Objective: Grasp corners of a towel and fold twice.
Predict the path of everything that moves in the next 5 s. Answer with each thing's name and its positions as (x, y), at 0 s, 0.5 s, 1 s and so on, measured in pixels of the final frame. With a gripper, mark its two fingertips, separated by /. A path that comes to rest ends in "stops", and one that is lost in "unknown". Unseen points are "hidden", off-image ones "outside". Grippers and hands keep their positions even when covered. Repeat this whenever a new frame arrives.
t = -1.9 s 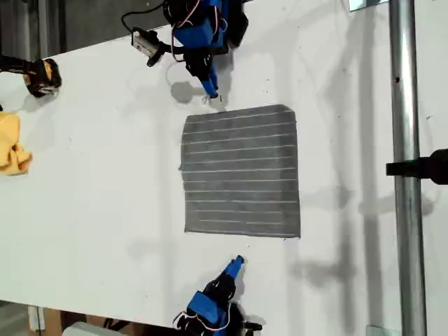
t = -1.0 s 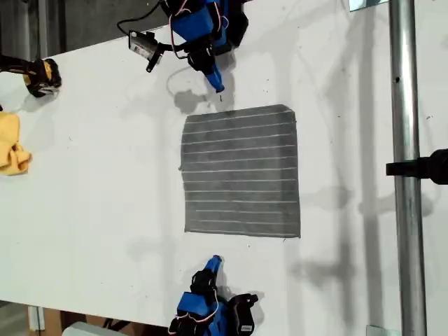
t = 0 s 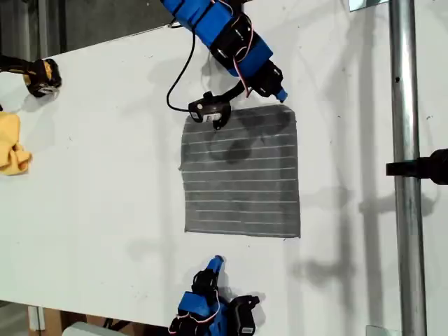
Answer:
robot's left gripper: (220, 255)/(220, 255) (222, 255)/(222, 256) (224, 255)/(224, 256) (224, 256)/(224, 256) (225, 256)/(225, 256) (234, 250)/(234, 251) (267, 219)/(266, 220) (272, 217)/(265, 230) (292, 218)/(285, 231) (294, 224)/(286, 236) (299, 215)/(295, 223)
robot's right gripper: (283, 101)/(283, 101) (277, 102)/(268, 88) (275, 104)/(267, 89) (285, 115)/(278, 103) (285, 115)/(285, 115) stops

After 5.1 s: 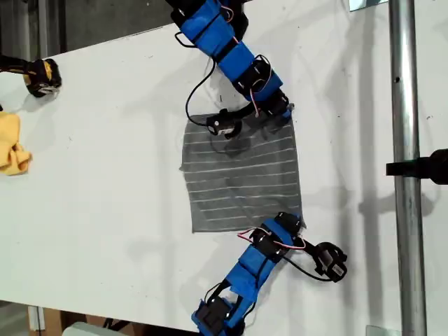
gray striped towel: (242, 170) (251, 170) (250, 170) (235, 168) (233, 167) (233, 166) (234, 165) (241, 167) stops
robot's left gripper: (294, 217)/(292, 220) (307, 227)/(306, 227) (276, 229)/(275, 230) (224, 218)/(224, 218) (245, 222)/(244, 223) (242, 220)/(242, 221) (242, 229)/(236, 241) (232, 259)/(227, 271) (231, 268)/(230, 277) (234, 266)/(234, 273) (236, 264)/(237, 272)
robot's right gripper: (286, 116)/(286, 116) (309, 107)/(308, 107) (272, 113)/(272, 113) (216, 115)/(216, 115) (244, 113)/(244, 113) (240, 113)/(240, 113) (240, 104)/(239, 101) (239, 103)/(237, 93) (219, 93)/(221, 83) (248, 74)/(251, 58) (236, 92)/(242, 76)

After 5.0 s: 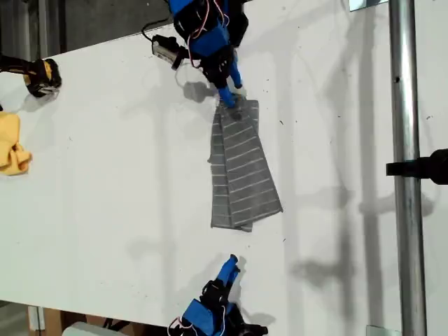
gray striped towel: (241, 167) (241, 167) (241, 169) (239, 157) (236, 140) (235, 147) (237, 159) (237, 167) stops
robot's right gripper: (236, 92)/(242, 76) (237, 89)/(237, 66) (239, 96)/(238, 73) (232, 107)/(232, 103) (224, 84)/(224, 84) (216, 117)/(216, 116) (218, 164)/(218, 164) (231, 180)/(230, 175) (225, 176)/(223, 165) (199, 131)/(199, 130) (220, 97)/(220, 97)

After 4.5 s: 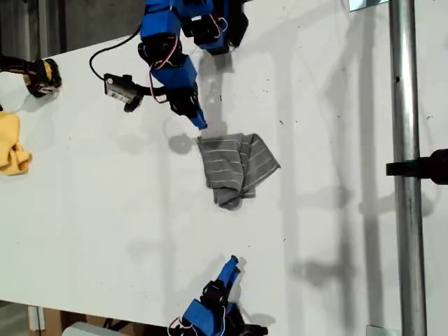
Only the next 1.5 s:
robot's left gripper: (236, 265)/(237, 272) (234, 258)/(235, 265) (234, 258)/(231, 264) (236, 259)/(230, 262)
robot's right gripper: (200, 127)/(200, 126) (220, 97)/(220, 97) (228, 88)/(228, 87) (228, 88)/(228, 87)

